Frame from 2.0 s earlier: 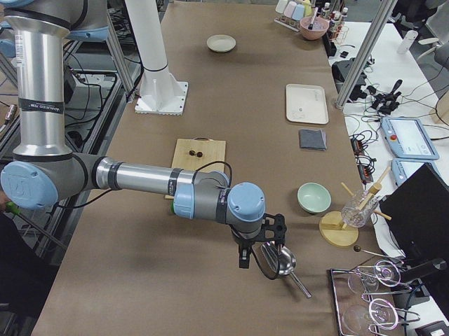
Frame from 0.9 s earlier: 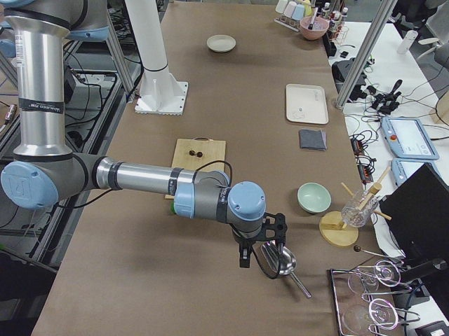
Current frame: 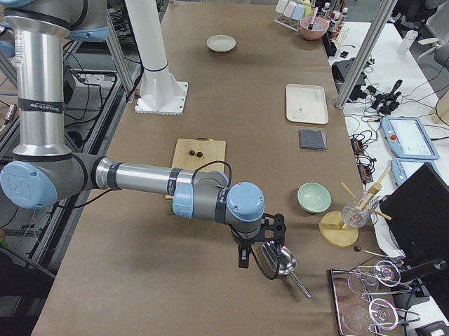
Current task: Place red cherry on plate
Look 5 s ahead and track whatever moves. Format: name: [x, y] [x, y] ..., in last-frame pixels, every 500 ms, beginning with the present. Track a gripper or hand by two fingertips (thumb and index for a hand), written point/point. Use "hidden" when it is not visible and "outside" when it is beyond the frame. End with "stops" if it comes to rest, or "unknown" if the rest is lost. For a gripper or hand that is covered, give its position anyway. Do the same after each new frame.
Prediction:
human hand: [5, 234]/[1, 242] [8, 230]/[4, 237] [12, 225]/[6, 233] [14, 222]/[8, 230] [11, 230]/[5, 236] [8, 228]/[3, 234] [4, 227]/[1, 233] [4, 227]/[1, 233] [5, 228]/[1, 234] stops
robot's left gripper: outside outside outside outside outside/[255, 1] outside/[254, 2] [256, 6]/[253, 11] [243, 26]/[240, 29] [231, 36]/[228, 38] [229, 38]/[226, 40] [228, 39]/[226, 41]

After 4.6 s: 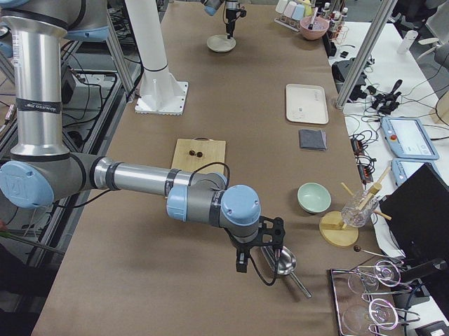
round cream plate: [221, 43] [222, 44] [223, 45] [231, 45] [248, 43] [245, 63] [243, 83] [241, 96] stops
robot's left gripper: [229, 38]/[226, 40] [228, 40]/[226, 41] [227, 41]/[226, 42] [230, 40]/[230, 40] [248, 39]/[248, 39] [255, 60]/[255, 60] [244, 81]/[244, 81] [236, 89]/[236, 89] [237, 87]/[238, 89] [248, 78]/[248, 82] [265, 62]/[264, 67]
robot's right gripper: [246, 236]/[244, 264] [247, 236]/[244, 264] [247, 235]/[245, 264] [249, 232]/[247, 261] [249, 231]/[247, 260] [249, 230]/[247, 259] [248, 231]/[247, 259] [249, 230]/[248, 258] [257, 204]/[255, 229] [258, 158]/[254, 179] [238, 137]/[233, 154]

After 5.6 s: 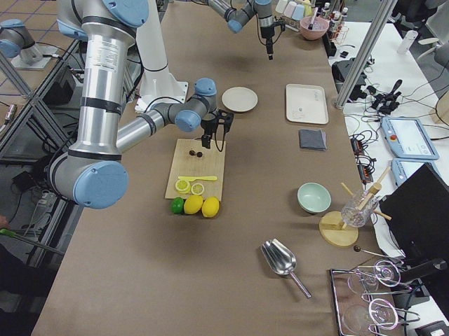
pair of dark red cherries: [196, 153] [196, 153] [196, 153] [196, 153] [196, 153] [207, 138] [217, 123] [225, 112] [230, 107] [235, 103] hidden
human hand: [8, 225]/[4, 232] [6, 225]/[2, 232] [7, 224]/[2, 231] [12, 220]/[6, 227] [18, 216]/[10, 223] [23, 215]/[14, 222] [28, 214]/[19, 220] [30, 213]/[21, 219] stops
robot's right gripper: [214, 134]/[209, 149] [200, 137]/[195, 151] [194, 142]/[191, 153] [194, 144]/[191, 154] [193, 150]/[193, 152] [197, 148]/[197, 148] [208, 130]/[208, 130] [226, 107]/[226, 107] [236, 99]/[236, 99] [236, 99]/[235, 99] [242, 89]/[240, 100]

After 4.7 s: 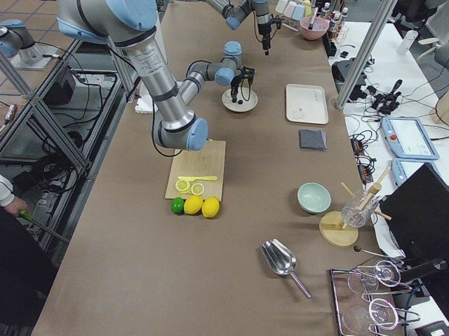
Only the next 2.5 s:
human hand: [29, 211]/[20, 217] [28, 210]/[19, 217] [28, 209]/[19, 216] [29, 210]/[19, 217] [23, 210]/[15, 217] [18, 209]/[11, 217]
robot's left gripper: [267, 50]/[265, 57] [269, 41]/[267, 47] [271, 13]/[268, 18] outside outside outside
robot's right gripper: [236, 95]/[235, 100] [249, 90]/[246, 103] [260, 117]/[261, 133] [258, 177]/[261, 198] [244, 222]/[244, 248] [241, 218]/[240, 245]

